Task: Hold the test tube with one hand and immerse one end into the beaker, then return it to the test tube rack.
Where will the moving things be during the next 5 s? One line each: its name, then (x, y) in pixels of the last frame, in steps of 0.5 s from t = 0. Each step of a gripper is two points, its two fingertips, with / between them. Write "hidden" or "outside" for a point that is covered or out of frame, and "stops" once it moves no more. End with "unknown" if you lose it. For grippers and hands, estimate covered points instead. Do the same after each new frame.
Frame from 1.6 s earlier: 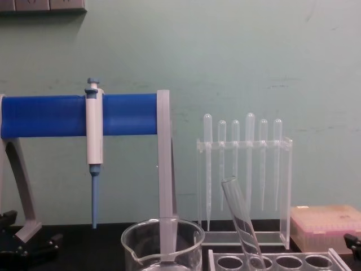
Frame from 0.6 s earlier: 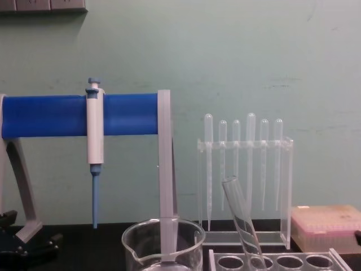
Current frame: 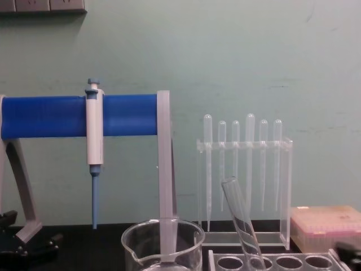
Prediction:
glass test tube: (252, 248) (252, 248) (252, 248) (252, 247) (257, 217) (263, 168) (263, 155) stops
robot's right gripper: (347, 253)/outside (231, 246)/(264, 202) (213, 234)/(243, 200) (221, 225)/(237, 208) (237, 180)/(246, 173) (250, 116)/(259, 113) (251, 109)/(260, 106) stops

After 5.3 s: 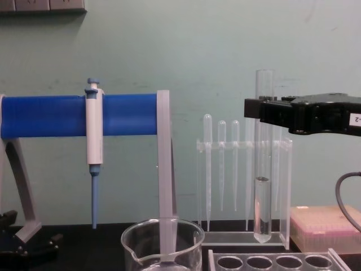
glass test tube: (263, 156) (263, 156) (263, 156) (263, 156) (263, 156) (263, 156) (263, 156) (239, 126) (169, 159) (166, 202) (163, 226)
robot's right gripper: (251, 110)/(260, 107) (251, 110)/(260, 107) (251, 110)/(260, 107) (251, 110)/(260, 107) (251, 110)/(260, 107) (251, 110)/(260, 107) (251, 110)/(260, 107) (228, 80)/(237, 78) (155, 112)/(166, 109) (150, 172)/(160, 167) (149, 178)/(159, 174)

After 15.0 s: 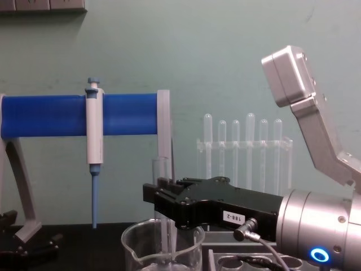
glass test tube: (163, 235) (163, 235) (163, 235) (163, 235) (167, 222) (188, 155) (219, 114) (271, 170) (266, 198) (262, 216) (257, 235)
robot's right gripper: (149, 192)/(159, 187) (149, 192)/(159, 187) (149, 192)/(159, 187) (149, 192)/(159, 187) (149, 192)/(159, 187) (149, 104)/(159, 101) (217, 61)/(226, 59) (261, 126)/(271, 123) (252, 151)/(262, 147) (242, 176)/(251, 171) (235, 201)/(244, 195)

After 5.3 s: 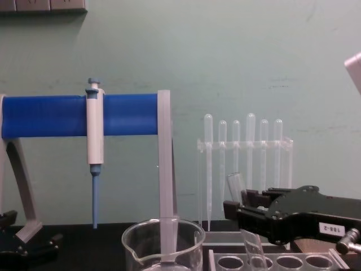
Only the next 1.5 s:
robot's right gripper: (231, 209)/(244, 200) (279, 233)/(314, 210) outside (360, 220)/outside

